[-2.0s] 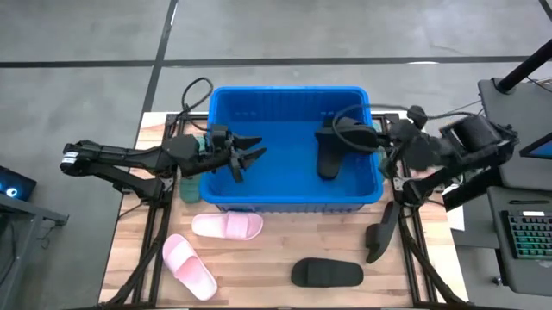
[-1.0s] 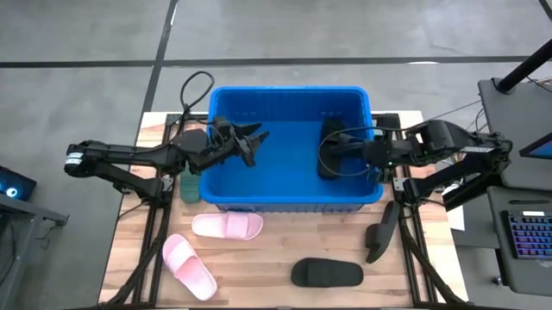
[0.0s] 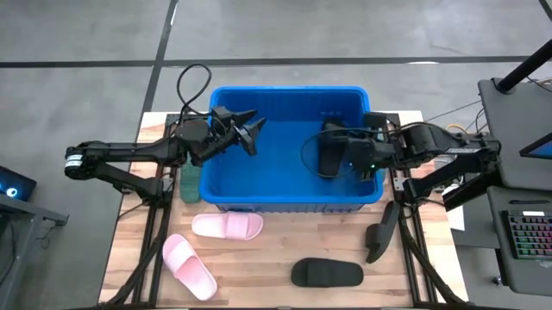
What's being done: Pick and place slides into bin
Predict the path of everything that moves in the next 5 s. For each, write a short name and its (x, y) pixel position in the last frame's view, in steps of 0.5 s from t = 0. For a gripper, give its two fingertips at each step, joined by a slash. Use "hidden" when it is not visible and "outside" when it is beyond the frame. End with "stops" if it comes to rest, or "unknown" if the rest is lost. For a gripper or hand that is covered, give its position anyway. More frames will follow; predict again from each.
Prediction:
black slide with ribbed strap: (371, 145) (345, 142) (336, 135) (330, 126) (323, 125) (313, 143) (308, 148) stops
robot's left gripper: (256, 110)/(264, 116) (256, 110)/(264, 116) (256, 110)/(264, 116) (257, 111)/(264, 117) (257, 111)/(265, 118) (257, 111)/(265, 118) (258, 112)/(266, 119) (259, 112)/(266, 120) (261, 114)/(267, 122) (261, 116)/(268, 124) (263, 119)/(270, 127)
robot's right gripper: (351, 141)/(351, 140) (330, 138)/(330, 137) (313, 131)/(313, 130) (317, 115)/(317, 114) (316, 118)/(316, 118) (306, 145)/(306, 145) (307, 164)/(307, 163) (306, 170)/(306, 167) (309, 173)/(308, 165) (315, 171)/(316, 161) (337, 175)/(339, 163)

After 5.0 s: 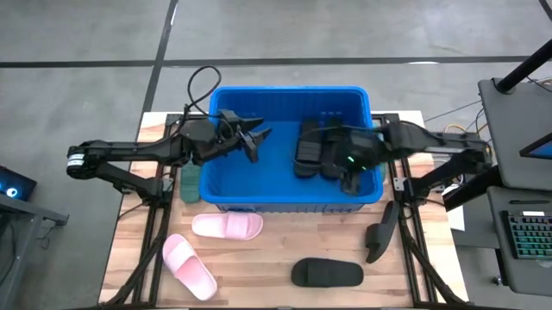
robot's left gripper: (263, 119)/(270, 127) (281, 142)/(287, 154) (261, 173)/(265, 187) (250, 197)/(253, 211) (223, 194)/(229, 206) (194, 156)/(202, 166) (190, 132)/(196, 143) (194, 116)/(202, 122) (188, 107)/(198, 110) (191, 98)/(201, 96) (196, 111)/(205, 111)
robot's right gripper: (337, 175)/(339, 163) (366, 204)/(370, 193) (384, 239)/(390, 232) (376, 255)/(383, 251) (361, 261)/(366, 257) (357, 264)/(361, 259) (347, 252)/(352, 247) (346, 254)/(350, 249) (347, 256)/(351, 252) (344, 251)/(348, 246) (350, 240)/(353, 235)

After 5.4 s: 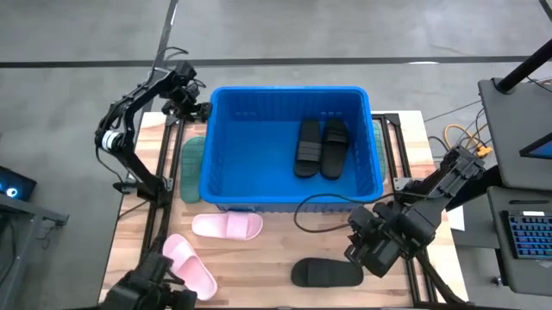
robot's left gripper: (194, 122)/(203, 122) (198, 112)/(207, 113) (195, 110)/(200, 118) (185, 137)/(189, 144) (193, 136)/(199, 141) (195, 132)/(202, 138) (197, 130)/(206, 137) (197, 134)/(205, 143) (197, 134)/(205, 142) (196, 137)/(206, 143) (193, 146)/(203, 152)
robot's right gripper: (349, 236)/(353, 231) (347, 231)/(350, 226) (344, 228)/(348, 223) (343, 227)/(346, 221) (341, 230)/(344, 224) (341, 230)/(345, 224) (340, 233)/(344, 227) (338, 235)/(342, 229) (334, 232)/(338, 226) (334, 233)/(337, 227) (330, 229)/(333, 223)

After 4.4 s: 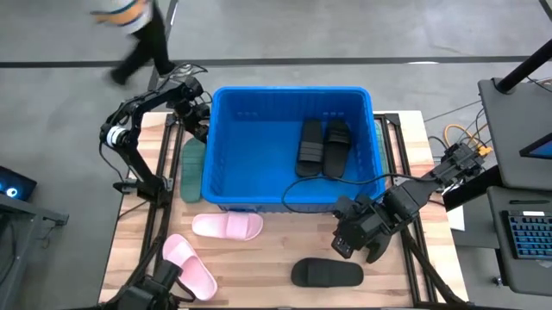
green slide: (192, 170) (192, 178) (194, 179) (195, 179) (198, 180) (196, 182) (192, 183) (193, 183) (198, 184) (201, 185) (198, 179)
robot's left gripper: (196, 136)/(205, 143) (194, 146)/(204, 152) (191, 147)/(200, 152) (194, 156)/(204, 161) (197, 168)/(208, 173) (193, 157)/(204, 162) (184, 157)/(197, 160) (178, 158)/(191, 162) (188, 172)/(200, 173) (194, 174)/(203, 174) (197, 163)/(200, 163)
robot's right gripper: (334, 233)/(337, 227) (331, 230)/(335, 224) (329, 227)/(332, 221) (328, 225)/(331, 219) (324, 219)/(327, 212) stops

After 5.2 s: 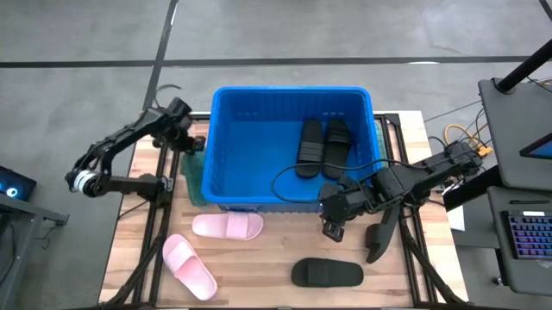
green slide: (196, 175) (185, 120) (179, 73) (191, 57) (269, 82) (300, 103) (294, 116) (292, 128) (286, 138) stops
robot's left gripper: (189, 150)/(191, 151) (169, 106)/(171, 106) (152, 63)/(154, 64) (179, 49)/(180, 50) (264, 75)/(265, 77) (296, 106)/(296, 108) (290, 125)/(290, 126) (287, 135)/(287, 136) (282, 144)/(281, 145) stops
robot's right gripper: (320, 215)/(323, 209) (320, 215)/(323, 208) (328, 209)/(330, 202) (338, 194)/(340, 188) (338, 197)/(340, 191) (342, 195)/(344, 189) (341, 193)/(344, 188) (341, 192)/(344, 187) (341, 192)/(344, 187) (341, 188)/(345, 183) (339, 184)/(343, 179)

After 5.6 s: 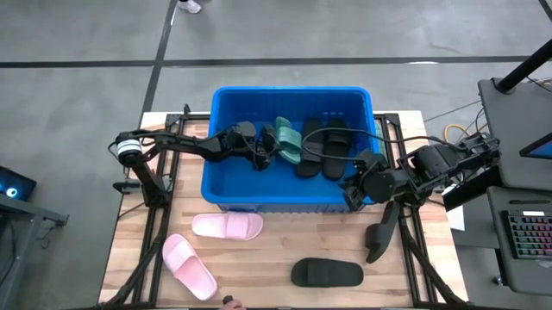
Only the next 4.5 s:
green slide: (287, 141) (284, 141) (281, 141) (281, 143) (280, 146) (275, 150) (276, 150) (277, 150) (285, 147) (285, 147)
robot's left gripper: (282, 145)/(281, 147) (279, 136)/(277, 143) (275, 143)/(272, 153) (278, 149)/(274, 159) (275, 154)/(271, 164) (273, 151)/(271, 162) (265, 148)/(263, 158) (262, 151)/(261, 161) (268, 143)/(268, 153) (258, 138)/(259, 148)

